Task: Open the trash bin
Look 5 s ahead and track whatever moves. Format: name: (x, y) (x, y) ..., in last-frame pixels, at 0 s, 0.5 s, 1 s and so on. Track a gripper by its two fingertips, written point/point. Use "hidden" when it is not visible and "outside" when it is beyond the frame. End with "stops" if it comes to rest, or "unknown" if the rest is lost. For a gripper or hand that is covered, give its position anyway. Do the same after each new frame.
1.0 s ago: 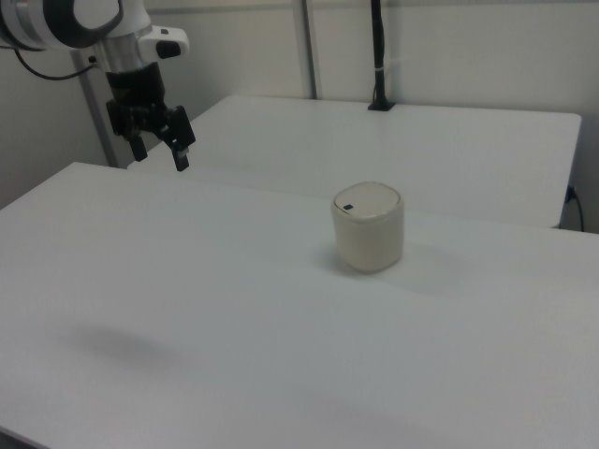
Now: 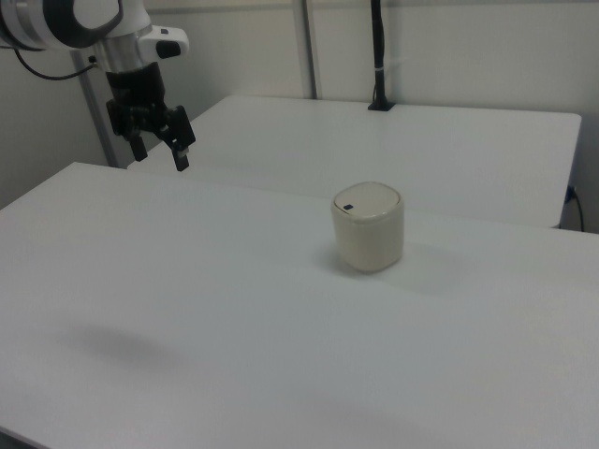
gripper: (184, 168)/(146, 160) (185, 168)/(148, 160) (188, 157)/(167, 151) (234, 144)/(233, 143) (308, 144)/(307, 144) (344, 178)/(344, 178) (350, 199)/(350, 199) (351, 199)/(351, 199) (353, 194)/(352, 194) (329, 146)/(329, 145) (248, 140)/(242, 132)

